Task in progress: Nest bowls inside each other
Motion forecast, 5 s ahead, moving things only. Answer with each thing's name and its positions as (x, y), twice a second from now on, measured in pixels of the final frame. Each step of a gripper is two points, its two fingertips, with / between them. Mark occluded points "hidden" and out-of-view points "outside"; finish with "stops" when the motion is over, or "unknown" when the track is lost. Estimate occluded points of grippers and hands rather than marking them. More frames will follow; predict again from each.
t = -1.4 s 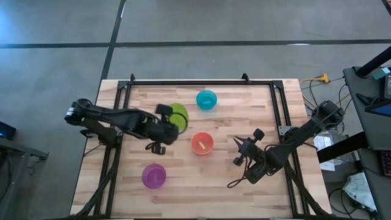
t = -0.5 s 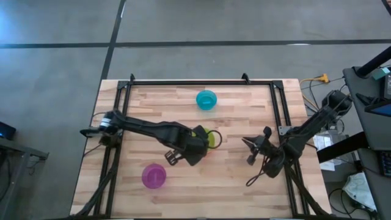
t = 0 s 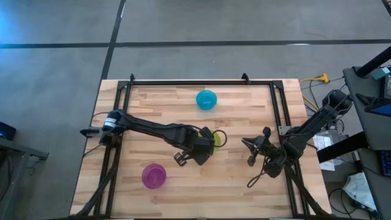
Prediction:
robot's left gripper: (200, 149)/(200, 149) (198, 148)/(198, 148) (197, 147)/(197, 147) (197, 147)/(197, 147) (197, 147)/(196, 149) (191, 142)/(189, 145) (163, 152)/(163, 156) (150, 161)/(151, 165) (150, 164)/(151, 168) stops
robot's right gripper: (241, 140)/(242, 139) (238, 152)/(238, 151) stops

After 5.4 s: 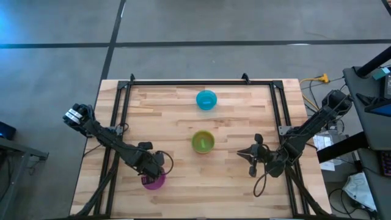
purple bowl: (153, 177) (152, 175) (159, 167) (178, 159) (202, 141) (205, 140) (204, 138) (203, 140) stops
robot's left gripper: (153, 165)/(153, 166) (152, 163)/(152, 163) (155, 152)/(155, 152) (177, 144)/(177, 144) (199, 127)/(199, 127) (205, 126)/(205, 126) (204, 124)/(204, 124) (203, 127)/(203, 127) (201, 128)/(201, 128) (201, 128)/(201, 129) (202, 117)/(202, 122)

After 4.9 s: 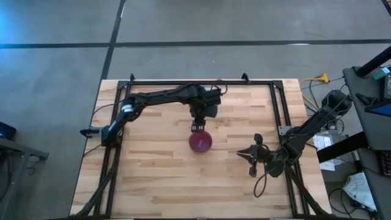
teal bowl: (206, 100) (206, 100) (206, 100) (206, 100) (206, 100) (206, 100) (206, 99) (206, 98) (208, 100) (207, 108) (203, 127)
robot's left gripper: (202, 119)/(202, 124) (202, 134)/(200, 139) (186, 139)/(186, 142) (177, 137)/(177, 140) (177, 133)/(177, 137) (178, 134)/(177, 137) (176, 125)/(177, 128) stops
robot's right gripper: (237, 153)/(237, 152) (237, 156)/(237, 155) (232, 154)/(232, 153) (223, 153)/(223, 151) (218, 123)/(218, 122) (211, 112)/(211, 111) (210, 110)/(210, 106) (208, 107)/(208, 104) (211, 103)/(211, 103) (207, 120)/(207, 120) (204, 145)/(204, 145)

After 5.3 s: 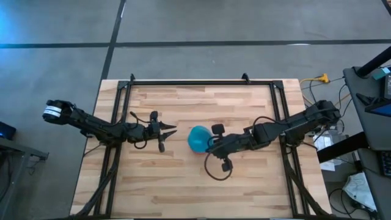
robot's left gripper: (176, 126)/(177, 129) (176, 126)/(177, 129) (176, 126)/(177, 129) (176, 126)/(177, 129) (176, 126)/(177, 129) (176, 126)/(177, 128) (176, 124)/(177, 127) (176, 124)/(177, 127) (177, 127)/(178, 129) (163, 135)/(162, 138) (142, 123)/(141, 126)
robot's right gripper: (205, 151)/(205, 151) (209, 151)/(209, 151) (210, 150)/(210, 150) (210, 149)/(210, 149) (207, 147)/(207, 147) (205, 149)/(205, 149) (203, 149)/(203, 149) (204, 150)/(204, 149) (211, 153)/(210, 152) (229, 143)/(229, 141) (266, 117)/(266, 117)

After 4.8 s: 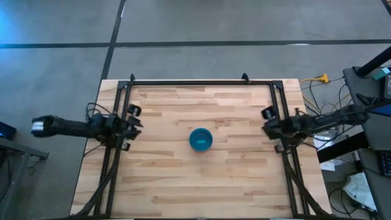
robot's left gripper: (144, 127)/(143, 131) (145, 124)/(144, 127) (156, 120)/(156, 122) (159, 122)/(159, 124) stops
robot's right gripper: (259, 128)/(259, 128) (262, 121)/(262, 121) (254, 124)/(254, 124) (246, 126)/(246, 126) stops

